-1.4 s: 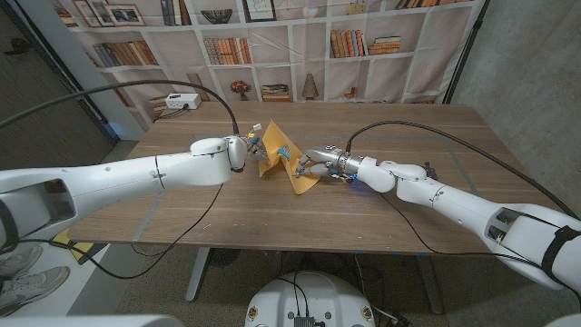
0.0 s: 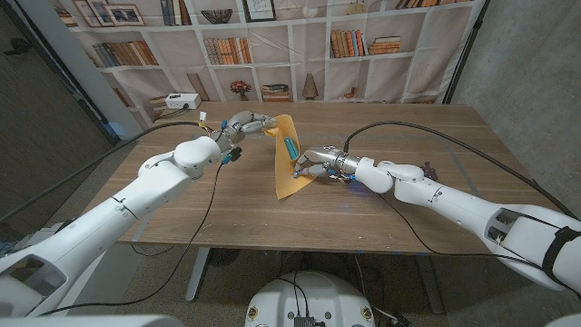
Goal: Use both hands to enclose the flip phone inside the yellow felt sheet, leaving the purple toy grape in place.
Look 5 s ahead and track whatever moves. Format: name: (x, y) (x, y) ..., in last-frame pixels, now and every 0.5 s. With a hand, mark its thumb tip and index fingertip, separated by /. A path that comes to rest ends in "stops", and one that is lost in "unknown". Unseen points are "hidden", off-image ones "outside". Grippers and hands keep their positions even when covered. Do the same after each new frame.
yellow felt sheet: (290, 156) (289, 154) (292, 152) (297, 151) (301, 150) (304, 148) (307, 148) (310, 147) stops
teal flip phone: (290, 148) hidden hidden hidden hidden hidden hidden (303, 152) hidden hidden hidden
left robot hand: (274, 125)/(276, 121) (276, 127)/(273, 122) (282, 127)/(279, 121) (297, 130)/(294, 124) (304, 135)/(301, 128) (305, 138)/(303, 132) (304, 140)/(302, 134) (305, 141)/(302, 135) (305, 141)/(302, 136) (306, 142)/(304, 137) (308, 143)/(309, 138)
right robot hand: (298, 174)/(294, 175) (298, 174)/(294, 175) (299, 173)/(295, 174) (309, 171)/(302, 169) (310, 168)/(303, 170) (313, 162)/(308, 164) (320, 147)/(314, 148) (327, 132)/(320, 131) (337, 116)/(328, 115) (344, 106)/(336, 103) (345, 100)/(338, 97)

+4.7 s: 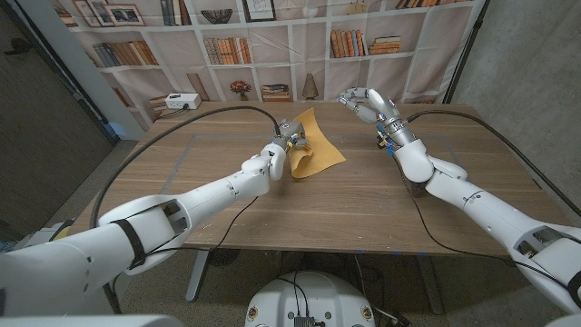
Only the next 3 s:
yellow felt sheet: (313, 147) (314, 148) (314, 148) (313, 151) (309, 155) (304, 160) (303, 160)
left robot hand: (306, 143)/(305, 137) (310, 143)/(311, 138) (316, 141)/(313, 132) (322, 141)/(317, 129) (324, 130)/(318, 115) (319, 117)/(312, 102) (311, 107)/(304, 93)

